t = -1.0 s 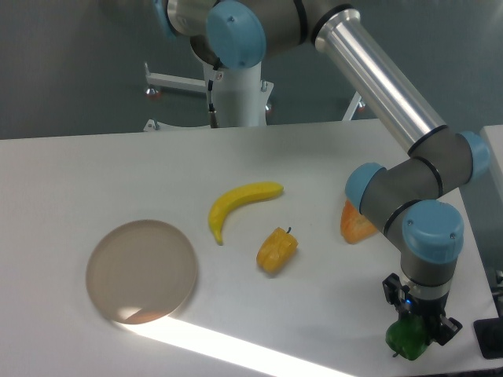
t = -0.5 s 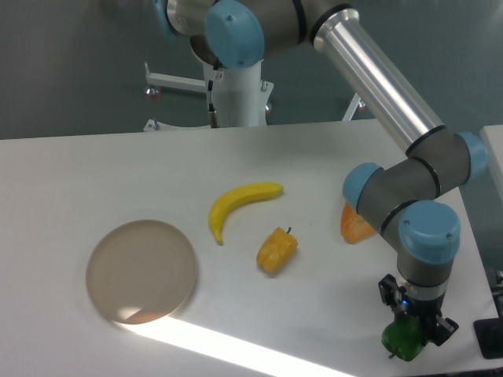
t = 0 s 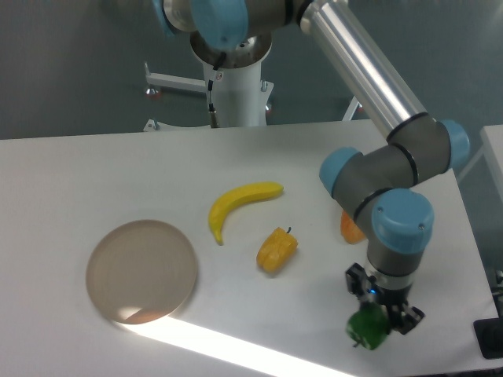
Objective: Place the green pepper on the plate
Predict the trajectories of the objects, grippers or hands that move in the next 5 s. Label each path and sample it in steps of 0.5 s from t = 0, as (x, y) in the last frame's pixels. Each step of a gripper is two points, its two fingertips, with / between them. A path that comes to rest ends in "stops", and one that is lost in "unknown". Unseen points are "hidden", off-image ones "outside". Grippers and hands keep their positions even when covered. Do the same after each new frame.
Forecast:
green pepper: (370, 325) (301, 307) (232, 290) (163, 272) (146, 263) (139, 259) stops
gripper: (390, 324)/(374, 312) (308, 293)/(292, 283) (232, 271)/(217, 261) (174, 273)/(162, 262) (157, 262)/(147, 251) (148, 262)/(140, 250) (145, 263)/(137, 251) (145, 263)/(136, 251) (147, 266)/(134, 248) (152, 269)/(129, 237) (175, 267)/(149, 236)

